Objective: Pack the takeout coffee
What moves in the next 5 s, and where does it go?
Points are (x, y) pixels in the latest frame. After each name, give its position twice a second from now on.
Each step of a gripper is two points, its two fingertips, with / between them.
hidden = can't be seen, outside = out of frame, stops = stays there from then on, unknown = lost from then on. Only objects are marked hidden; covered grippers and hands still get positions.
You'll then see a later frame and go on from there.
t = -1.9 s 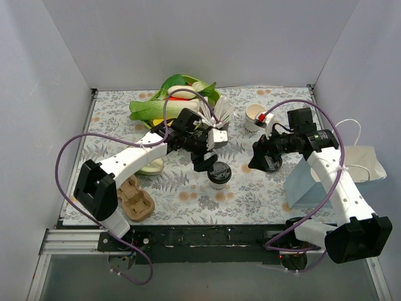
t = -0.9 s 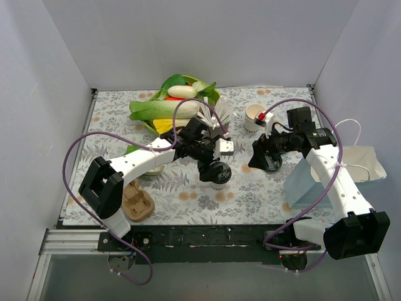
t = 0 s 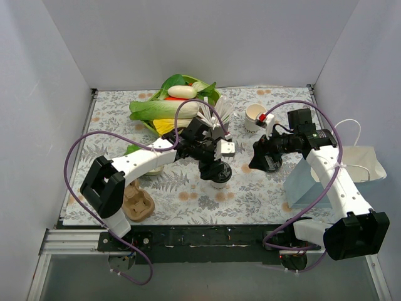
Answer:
white coffee cup with black lid: (219, 176) (204, 163) (182, 156) (172, 153) (171, 152) stops
robot's left gripper: (220, 162)/(220, 180) (202, 150)/(206, 167) (172, 141)/(181, 155) (168, 140)/(177, 154) (166, 136)/(178, 151) (174, 124)/(186, 140) (169, 130)/(181, 145) (134, 165)/(145, 181) (147, 172)/(144, 189) (153, 159)/(150, 171) (164, 169)/(162, 180)
robot's right gripper: (249, 165)/(259, 151) (249, 165)/(259, 152) (249, 164)/(259, 150) (249, 164)/(259, 150) (262, 142)/(278, 127) (285, 146)/(305, 130) (280, 153)/(296, 138) (256, 145)/(267, 131) (250, 139)/(260, 125) (253, 151)/(263, 137) (251, 148)/(261, 135)

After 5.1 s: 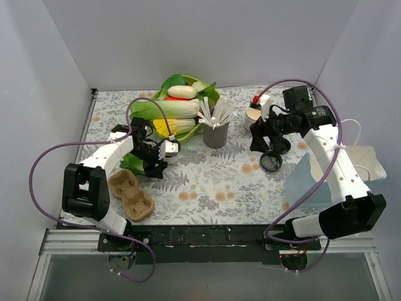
small green lettuce head: (142, 162) (124, 156) (107, 151) (103, 150) (103, 150) (103, 150) (102, 151) stops
brown cardboard cup carrier: (132, 195) (132, 195) (132, 195) (132, 195) (132, 195) (132, 195) (133, 191) (136, 181) (138, 174) stops
brown cardboard cup carrier: (132, 196) (132, 196) (132, 196) (132, 196) (132, 196) (132, 196) (133, 193) (136, 182) (138, 176) stops
robot's left gripper: (163, 166)/(163, 178) (119, 142)/(126, 151) (135, 155)/(135, 172) (137, 178)/(131, 193) (145, 181)/(138, 199) (153, 185)/(145, 204) (153, 183)/(147, 200) (144, 156)/(150, 167) (127, 151)/(139, 160) (130, 156)/(142, 164) (130, 166)/(138, 174)

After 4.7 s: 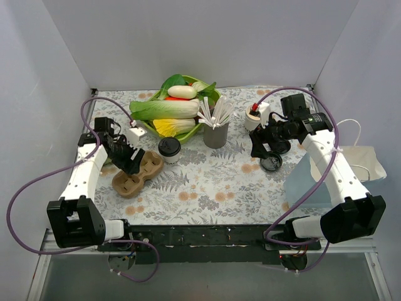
robot's left gripper: (129, 163)/(139, 171) (131, 166)/(139, 173) (133, 168)/(140, 173) (134, 168)/(140, 173) (135, 171)/(140, 175) (134, 171)/(139, 174) (131, 164)/(138, 168) (132, 173)/(140, 178) (135, 171)/(140, 174) (136, 171)/(141, 175) (128, 171)/(133, 174)

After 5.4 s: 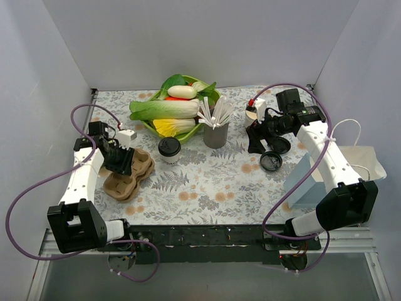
brown cardboard cup carrier: (128, 174) (133, 173) (126, 169) (122, 165) (120, 173) (121, 173) (120, 172) (120, 166) (123, 158) (134, 159) (151, 158)
robot's left gripper: (124, 171)/(131, 173) (130, 168)/(136, 170) (123, 162)/(130, 164) (122, 162)/(129, 163) (117, 170)/(124, 172) (116, 170)/(124, 173) (115, 171)/(123, 173) (116, 161)/(124, 163) (123, 158)/(130, 160) (121, 153)/(128, 153) (147, 151)/(152, 155)
robot's right gripper: (249, 151)/(259, 138) (248, 151)/(258, 139) (248, 151)/(258, 139) (247, 151)/(258, 139) (247, 151)/(258, 139) (247, 152)/(257, 139) (246, 152)/(257, 140) (246, 152)/(257, 140) (246, 152)/(257, 140) (234, 147)/(242, 133) (206, 138)/(212, 121)

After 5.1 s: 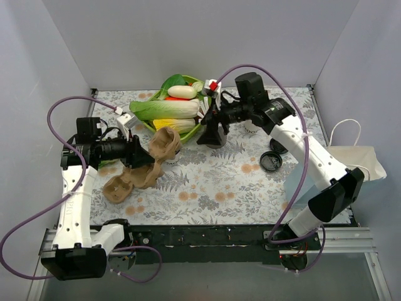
brown cardboard cup carrier: (155, 157) (158, 164) (158, 165) (158, 165) (155, 169) (151, 193) (142, 194) (137, 194) stops
robot's left gripper: (150, 155)/(154, 159) (153, 163)/(157, 166) (154, 163)/(157, 166) (153, 162)/(157, 166) (151, 159)/(155, 162) (156, 154)/(156, 155) (137, 149)/(146, 152) (104, 127)/(123, 121) (100, 126)/(120, 120) (102, 128)/(121, 123) (104, 130)/(123, 124)
robot's right gripper: (197, 141)/(201, 123) (178, 155)/(180, 137) (177, 149)/(180, 132) (176, 145)/(179, 131) (178, 149)/(185, 134) (185, 160)/(192, 145) (194, 167)/(194, 150) (158, 175)/(155, 165) (154, 174)/(152, 166) (155, 177)/(152, 172) (161, 178)/(159, 173)

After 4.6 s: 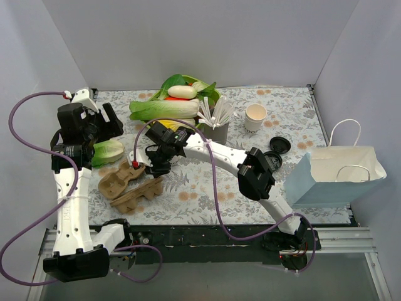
brown cardboard cup carrier: (137, 195) (138, 196) (138, 196) (138, 196) (138, 196) (137, 196) (140, 197) (153, 198) (162, 199) stops
robot's left gripper: (102, 128)/(121, 123) (105, 130)/(124, 124) (107, 131)/(125, 126) (107, 132)/(126, 127) (108, 133)/(126, 128) (108, 134)/(127, 128) (110, 137)/(128, 133) (129, 150)/(146, 157) (143, 153)/(154, 161) (140, 150)/(152, 157) (139, 150)/(152, 157)
robot's right gripper: (155, 177)/(153, 171) (161, 177)/(159, 172) (165, 184)/(162, 179) (163, 184)/(161, 179) (163, 183)/(161, 180) (161, 183)/(159, 181) (160, 184)/(160, 184) (171, 179)/(171, 179) (190, 186)/(187, 178) (187, 189)/(184, 184) (187, 192)/(183, 187)

